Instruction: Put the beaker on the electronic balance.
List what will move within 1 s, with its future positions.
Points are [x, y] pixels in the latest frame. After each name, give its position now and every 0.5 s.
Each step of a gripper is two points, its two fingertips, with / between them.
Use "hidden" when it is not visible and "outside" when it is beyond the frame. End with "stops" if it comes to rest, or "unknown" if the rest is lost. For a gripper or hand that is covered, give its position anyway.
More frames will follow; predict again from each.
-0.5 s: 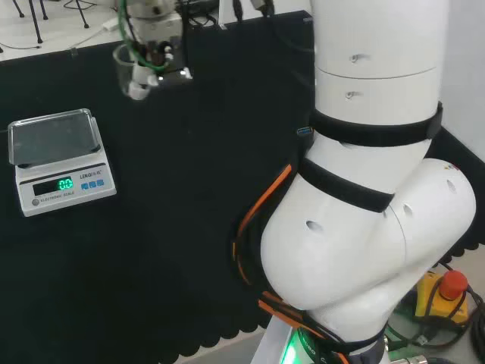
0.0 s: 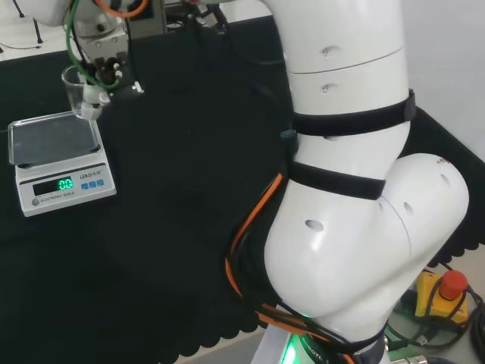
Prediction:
clear glass beaker: [82, 93] [53, 121] [44, 129]
robot gripper: [90, 114]/[94, 93] [62, 141]/[67, 120] [46, 150]/[63, 126]

